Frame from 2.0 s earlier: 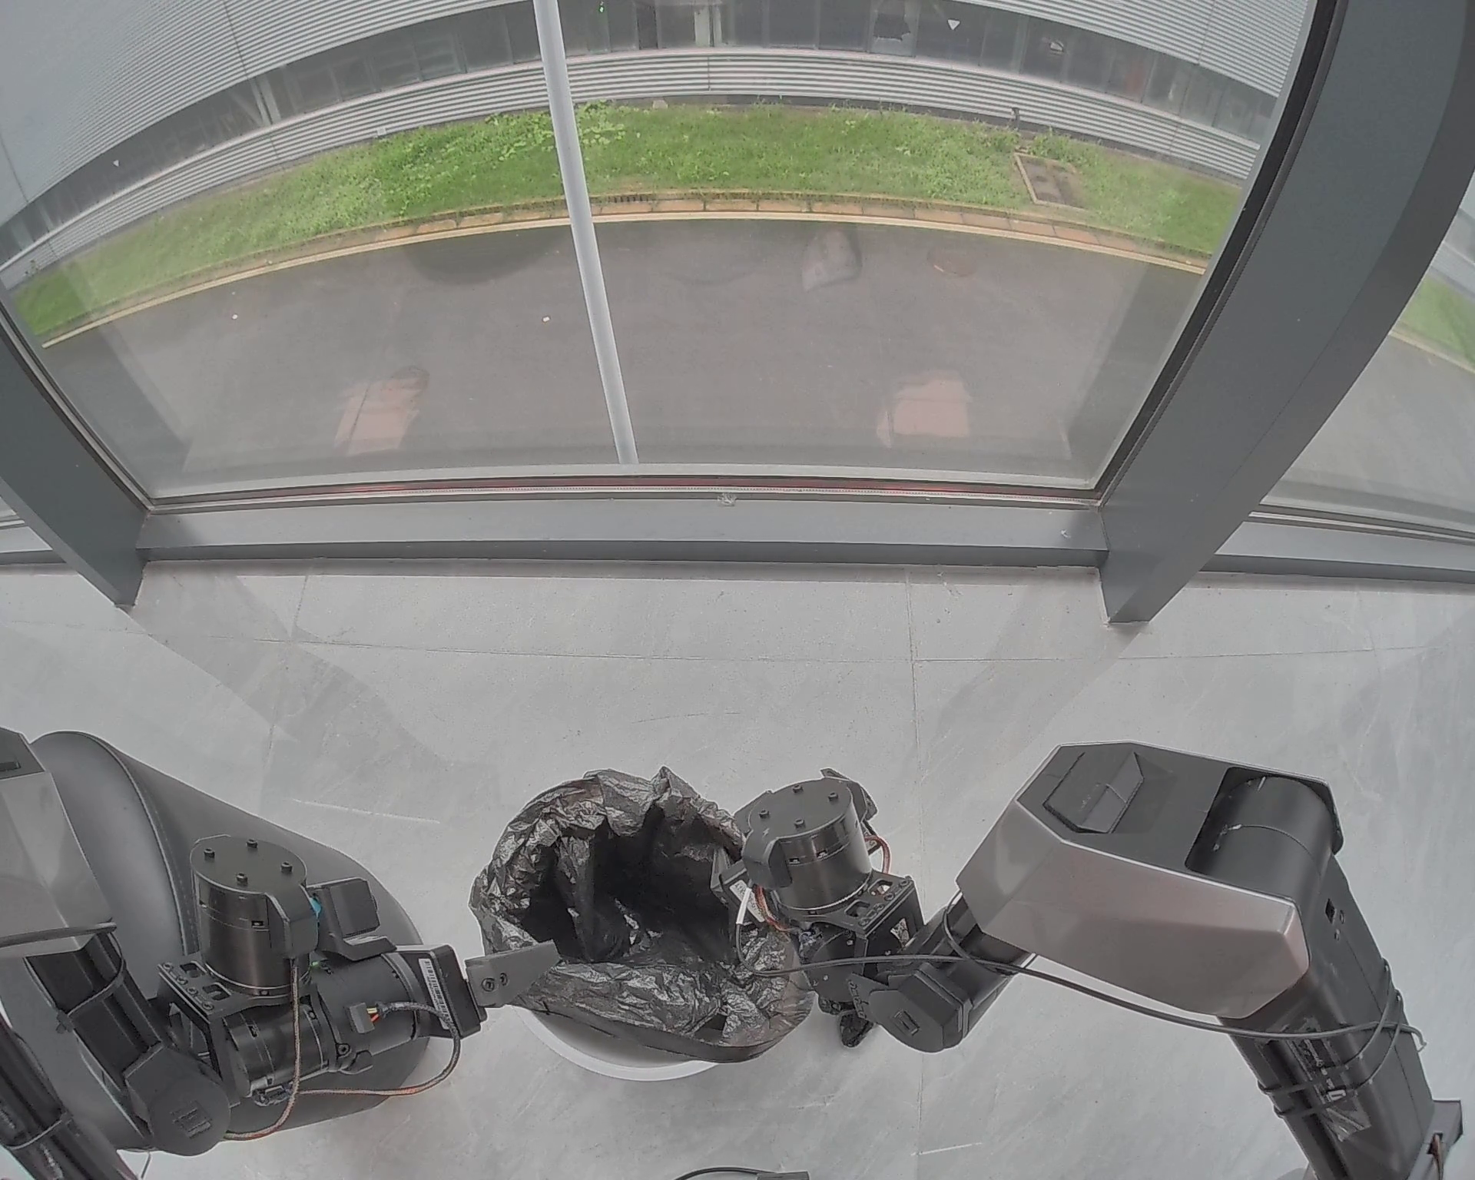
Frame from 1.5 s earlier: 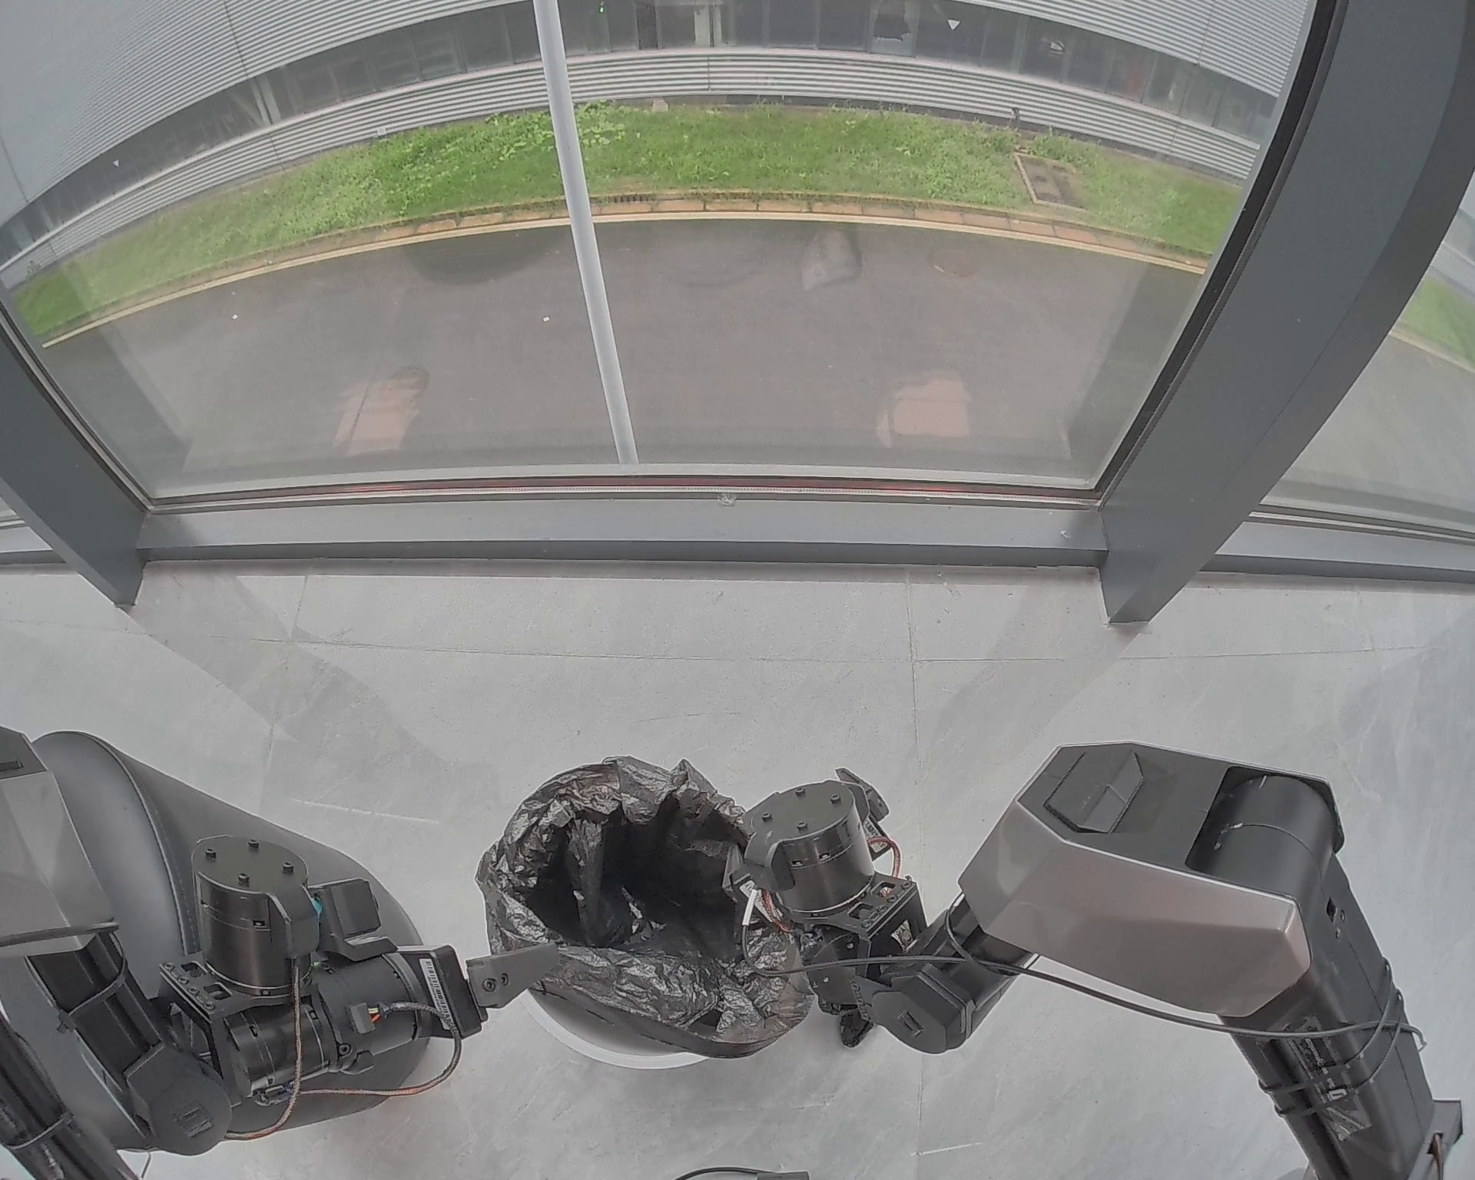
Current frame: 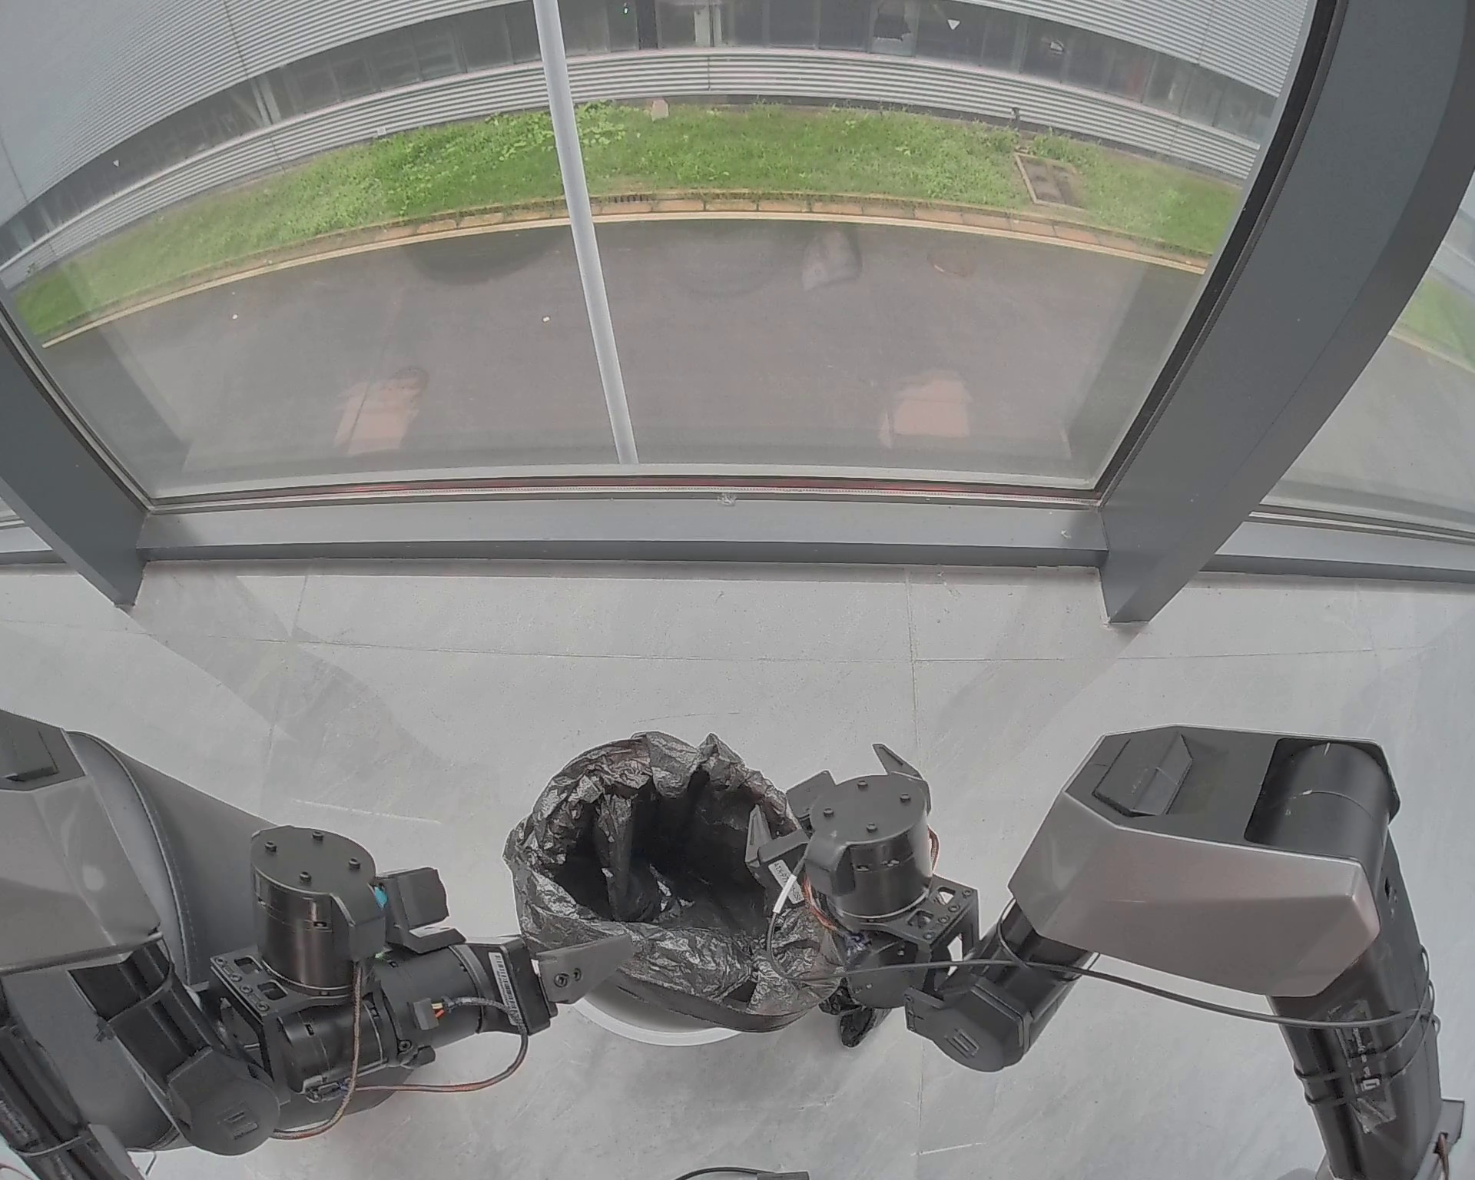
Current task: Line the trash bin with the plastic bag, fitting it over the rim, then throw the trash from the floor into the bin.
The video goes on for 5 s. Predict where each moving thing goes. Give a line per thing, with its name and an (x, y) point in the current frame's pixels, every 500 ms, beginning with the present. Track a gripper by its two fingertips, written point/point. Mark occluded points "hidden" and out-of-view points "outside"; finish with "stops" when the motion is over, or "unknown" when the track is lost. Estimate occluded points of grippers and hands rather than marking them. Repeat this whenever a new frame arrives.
robot's left gripper: (524, 949)/(627, 949) (518, 966)/(637, 967) (575, 962)/(701, 950) (577, 933)/(706, 927) (560, 926)/(692, 931) (548, 932)/(678, 950) (536, 894)/(658, 940) (550, 895)/(667, 948) (544, 922)/(652, 990) (542, 973)/(652, 1043) (562, 995)/(678, 1049)
robot's right gripper: (764, 810)/(876, 753) (857, 738)/(981, 711) (894, 701)/(1015, 683) (899, 694)/(1019, 677) (898, 700)/(1017, 682) (896, 706)/(1015, 688) stops

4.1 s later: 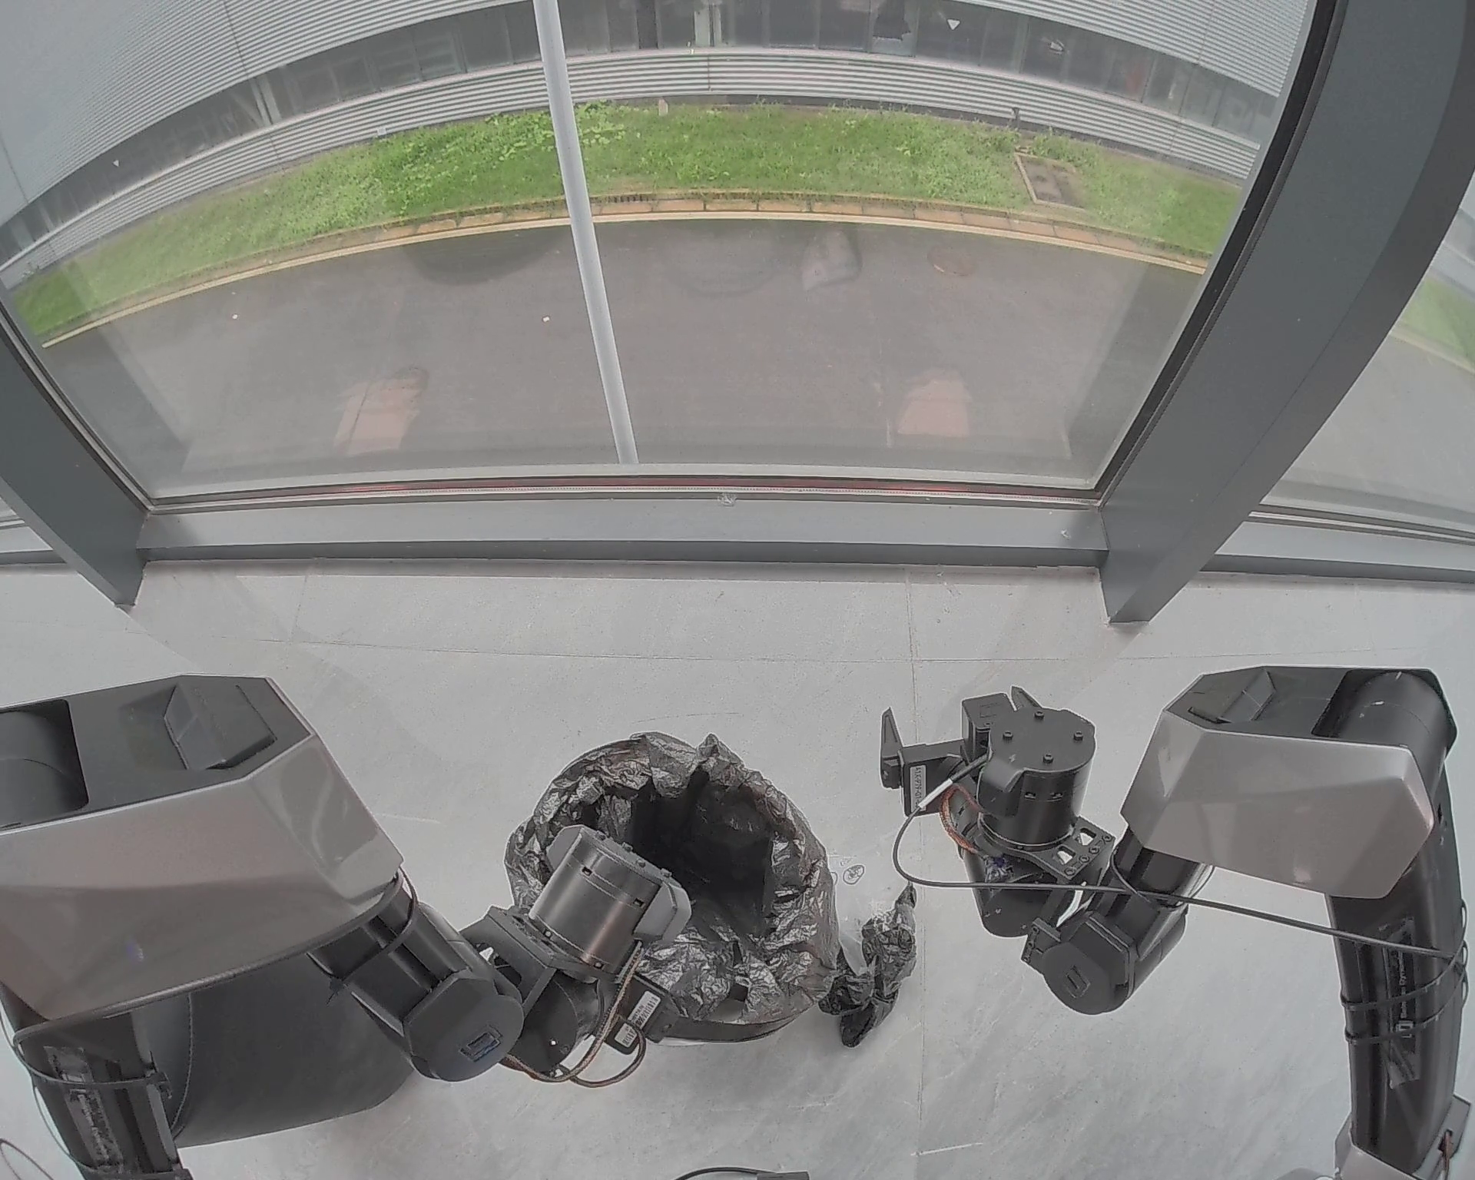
robot's left gripper: (552, 931)/(659, 1000) (543, 979)/(654, 1048) (566, 992)/(683, 1043) (557, 1005)/(671, 1054) (563, 1021)/(675, 1063) (555, 1038)/(670, 1075) (535, 984)/(661, 1002) (506, 922)/(623, 923) (492, 971)/(608, 979) (501, 991)/(616, 1001) (528, 936)/(649, 937)

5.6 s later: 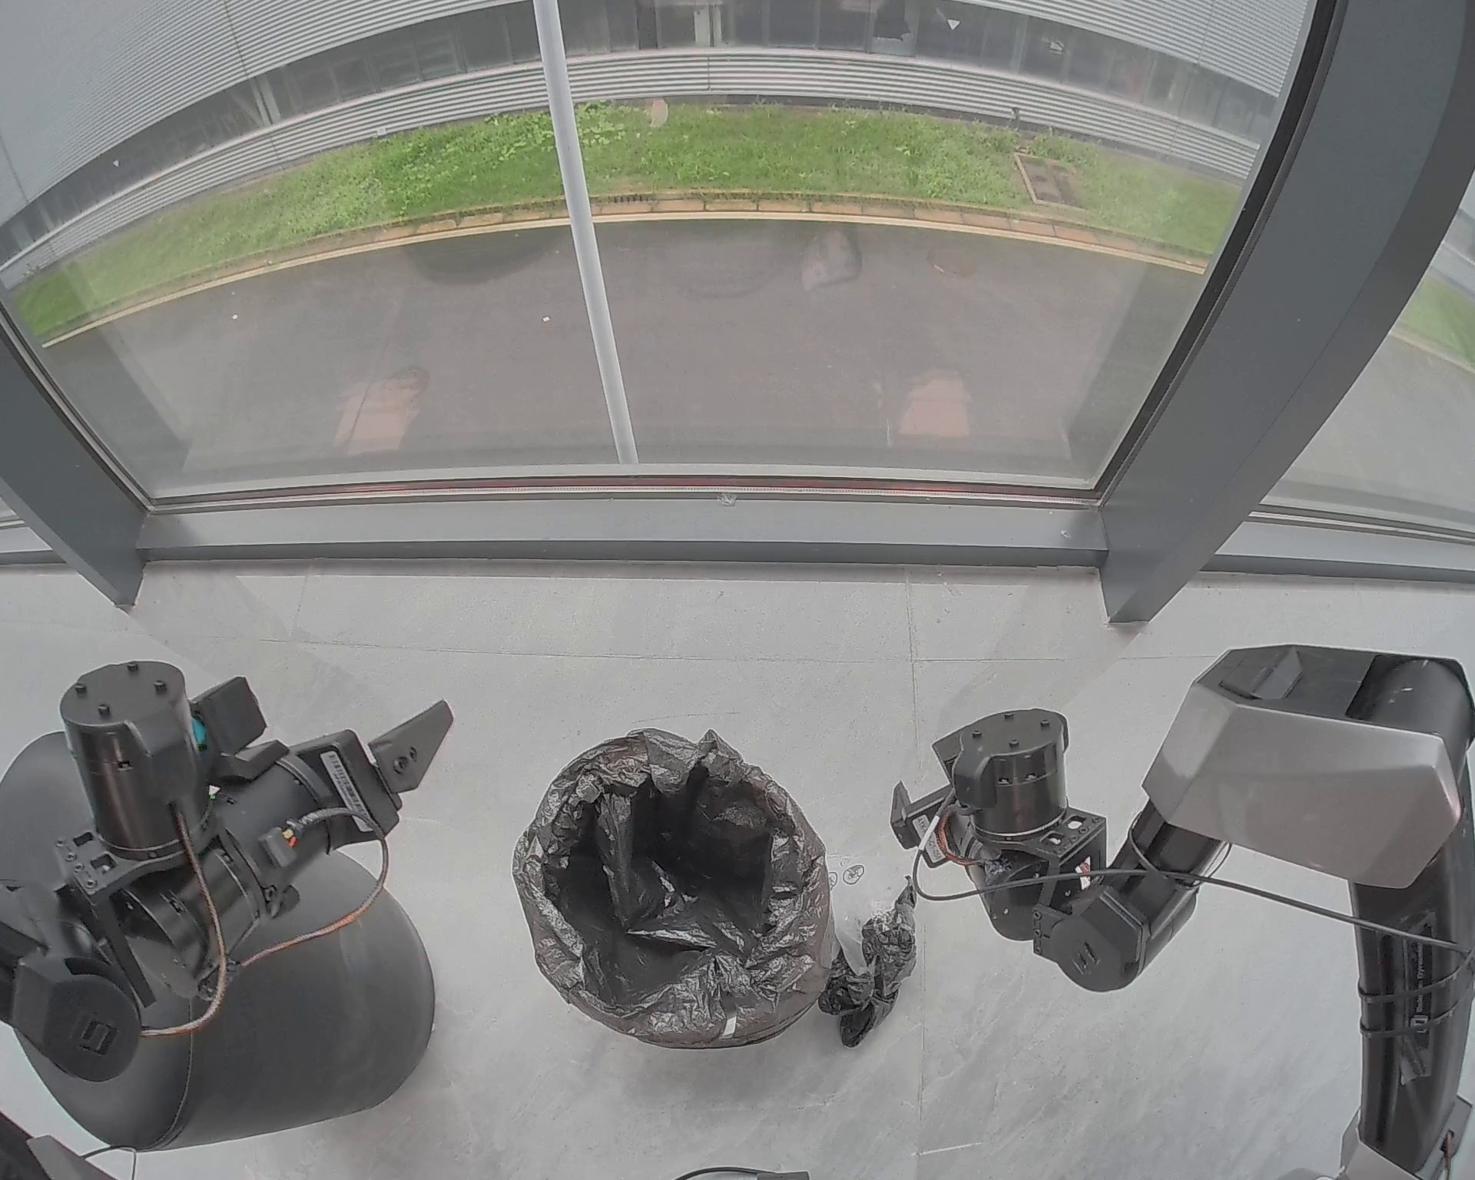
crumpled black plastic trash: (871, 968) (871, 968) (871, 968) (871, 968) (871, 968) (885, 1016) (878, 991) (841, 973) (830, 959) (834, 939) (839, 919)
white printed wrapper: (848, 894) (848, 894) (848, 894) (848, 894) (848, 894) (846, 952) (839, 933) (823, 899) (811, 880) (810, 857) (808, 834)
robot's left gripper: (336, 749)/(448, 718) (230, 698)/(334, 655) (206, 690)/(304, 646) (214, 705)/(309, 658) (228, 722)/(324, 676) (239, 736)/(335, 692) (243, 743)/(340, 699) (245, 745)/(342, 702) (246, 750)/(344, 707) (257, 750)/(354, 709) (265, 759)/(362, 720)
robot's right gripper: (906, 786)/(1009, 732) (880, 727)/(983, 677) (841, 743)/(936, 705) (826, 794)/(911, 749) (862, 940)/(939, 890) (905, 1046)/(983, 1003) (887, 986)/(973, 954) (839, 956)/(926, 923) (820, 944)/(906, 911) (811, 933)/(891, 897) (854, 923)/(860, 920)

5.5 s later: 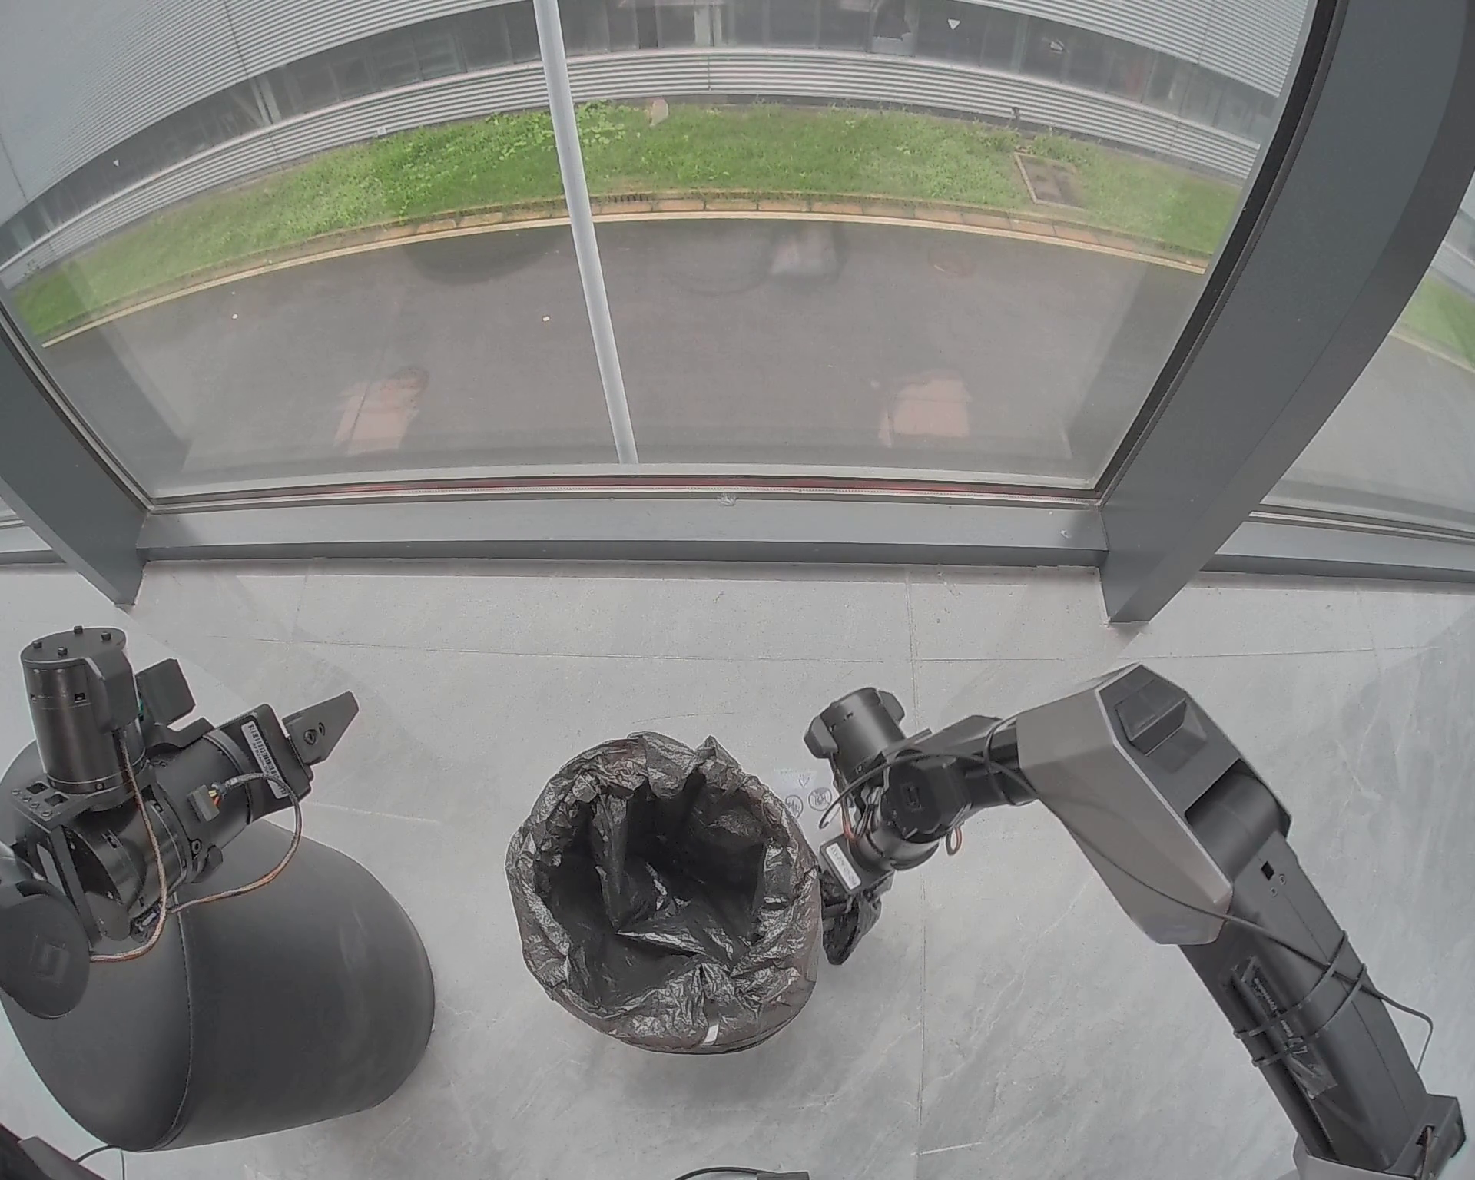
crumpled black plastic trash: (844, 899) (777, 841) (710, 784) (645, 871) (659, 915) (664, 917) (669, 919) (650, 936) (637, 946) (628, 943) (614, 952)
white printed wrapper: (807, 811) (705, 728) (604, 645) (509, 751) (549, 837) (560, 839) (572, 840) (572, 855) hidden hidden hidden
robot's left gripper: (257, 748)/(354, 707) (213, 693)/(314, 663) (75, 782)/(174, 801) (22, 892)/(107, 921) (42, 986)/(131, 1006) (70, 1002)/(171, 1042) (39, 996)/(120, 1004) (24, 993)/(96, 987) stops
robot's right gripper: (869, 859)/(874, 855) (898, 694)/(904, 689) (722, 693)/(728, 685) (650, 779)/(656, 770) (675, 850)/(679, 841) (697, 850)/(701, 843) (666, 901)/(729, 790) (587, 899)/(655, 787) (603, 896)/(670, 781) (622, 885)/(690, 768) (594, 897)/(662, 770)

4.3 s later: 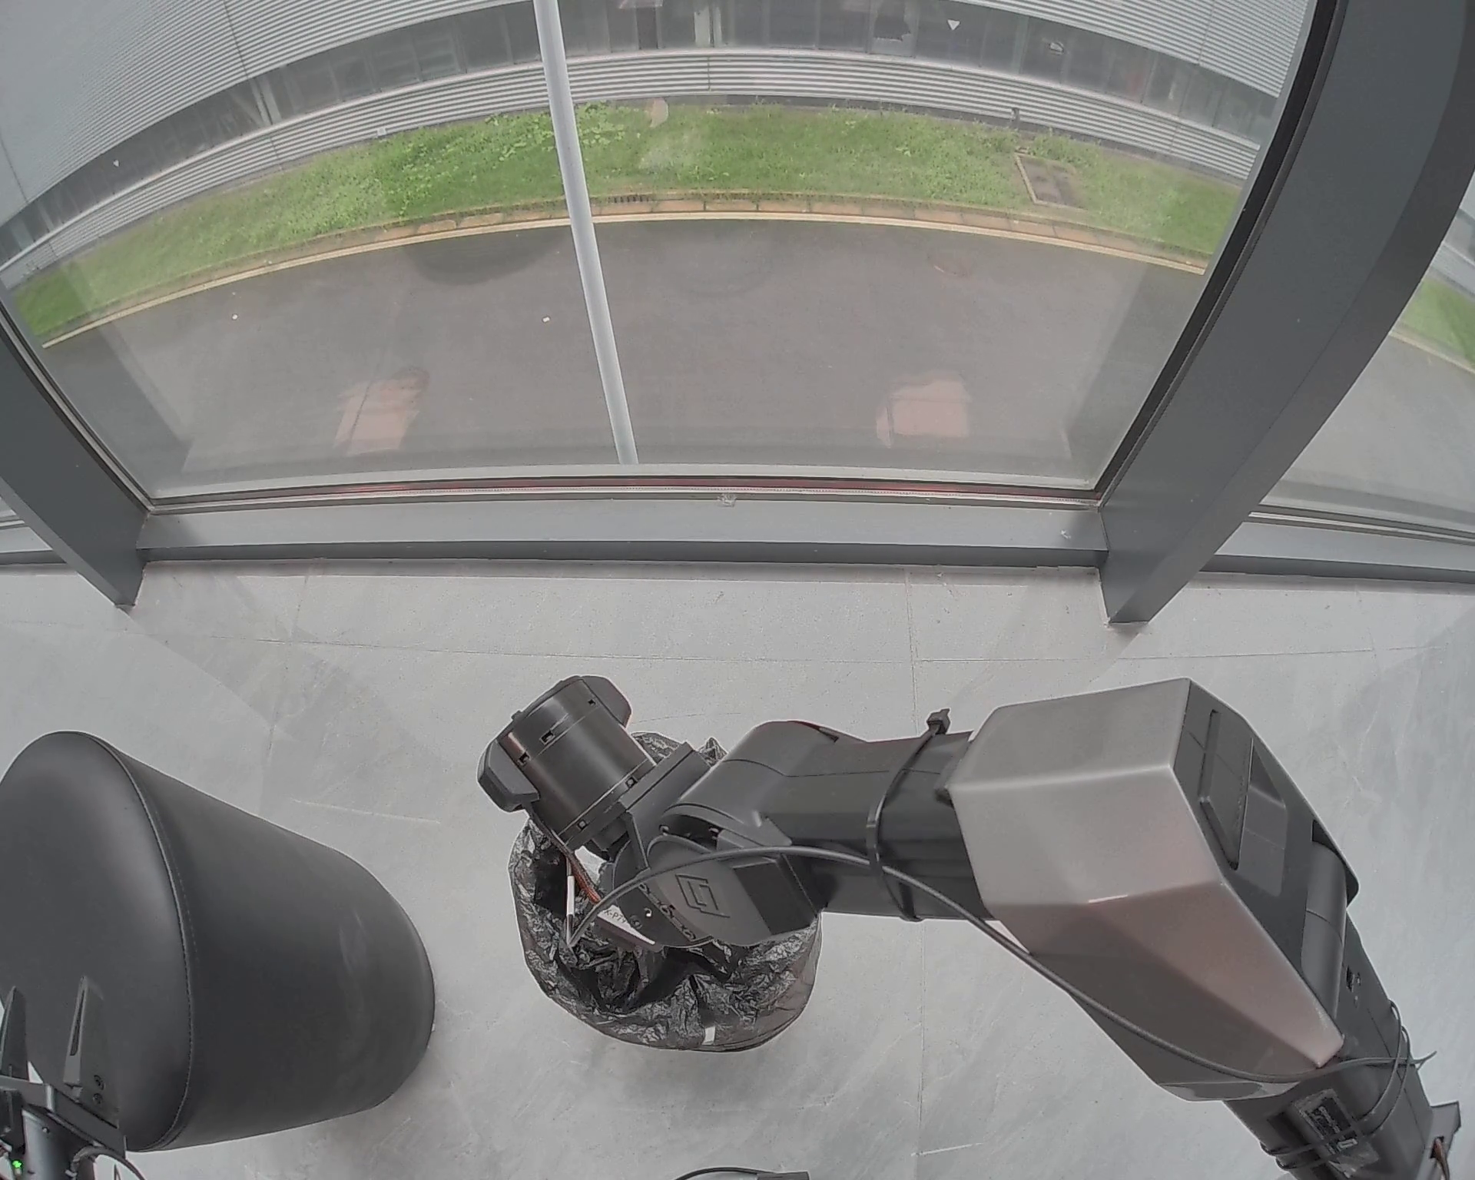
crumpled black plastic trash: (638, 940) (611, 948) (638, 959) (673, 965) (682, 954) (682, 951) hidden hidden hidden hidden (710, 908)
robot's left gripper: (26, 994)/(95, 986) (26, 995)/(94, 986) (27, 996)/(94, 986) (28, 996)/(94, 985) (28, 997)/(93, 984) (29, 997)/(92, 984) (29, 998)/(92, 984) (29, 998)/(91, 983) (29, 998)/(90, 982) (40, 988)/(123, 1009) (65, 1003)/(163, 1047)
robot's right gripper: (625, 898)/(690, 783) (598, 872)/(670, 749) (641, 964)/(694, 830) (710, 966)/(759, 845) (630, 911)/(696, 808) (641, 928)/(703, 823) (684, 885)/(687, 881) (657, 850)/(660, 846) (692, 885)/(695, 881) (710, 889)/(713, 886) (669, 796)/(672, 792)

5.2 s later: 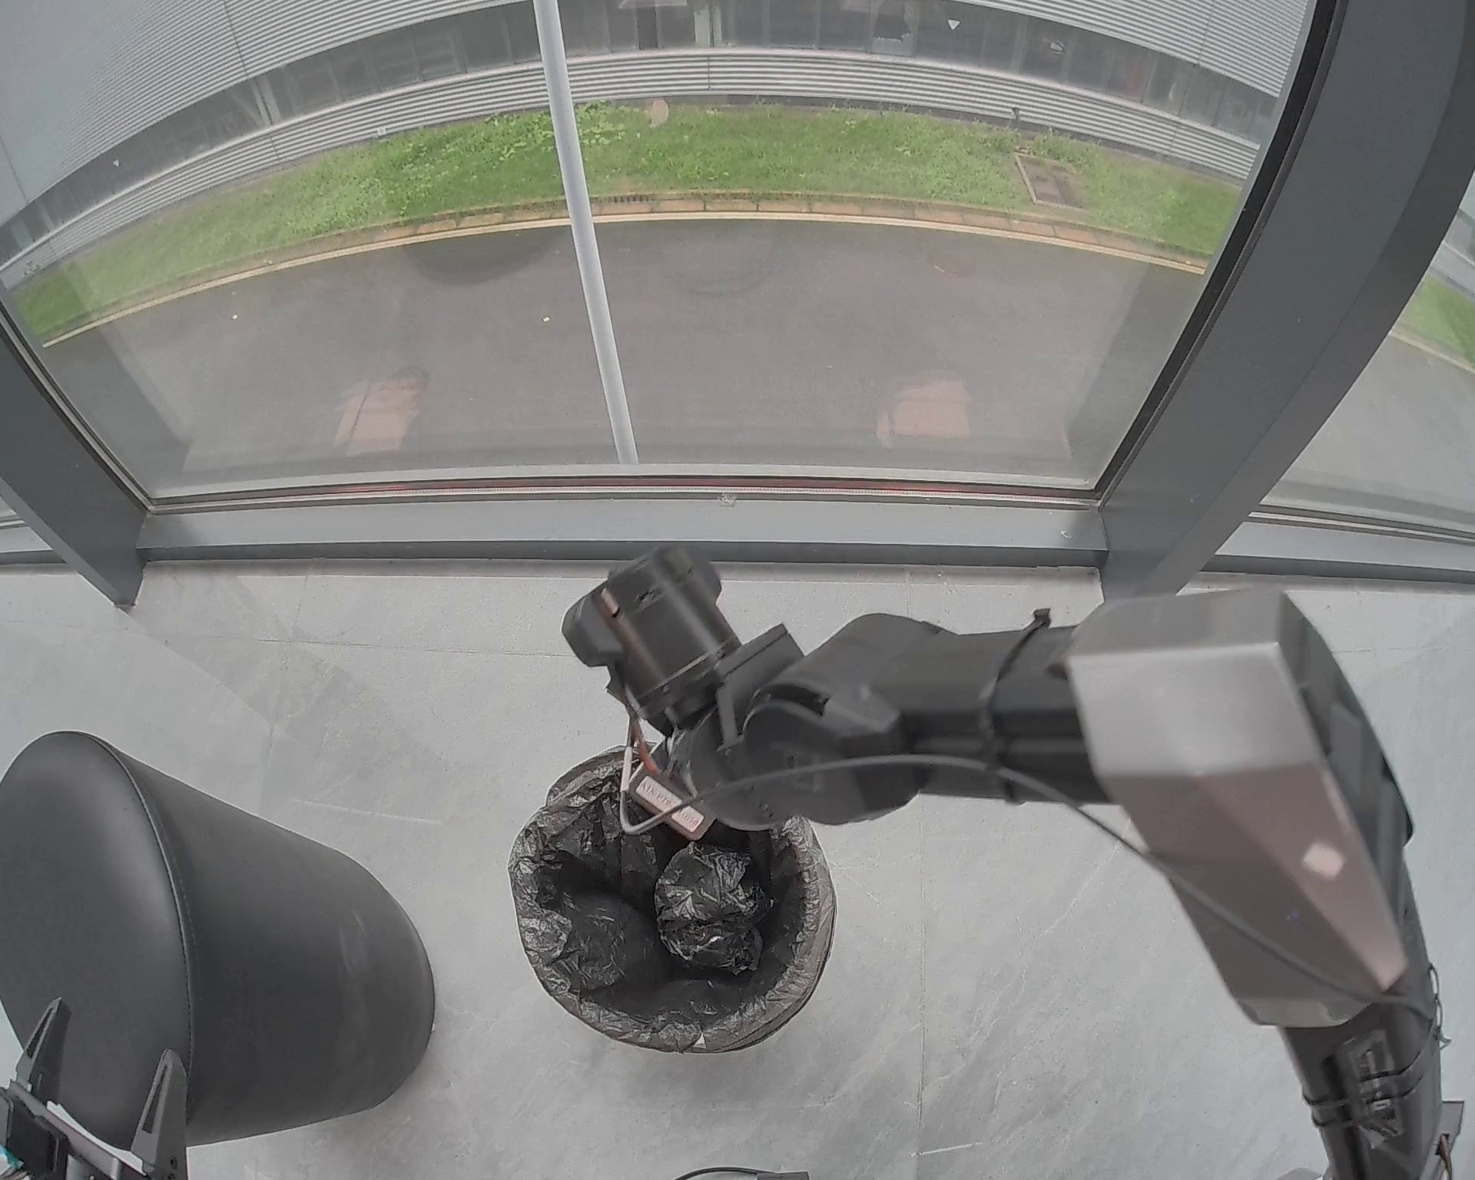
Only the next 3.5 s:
robot's right gripper: (696, 736)/(699, 732) (1036, 548)/(1046, 535) (1419, 677)/outside outside outside outside outside (1393, 989)/(1473, 928)

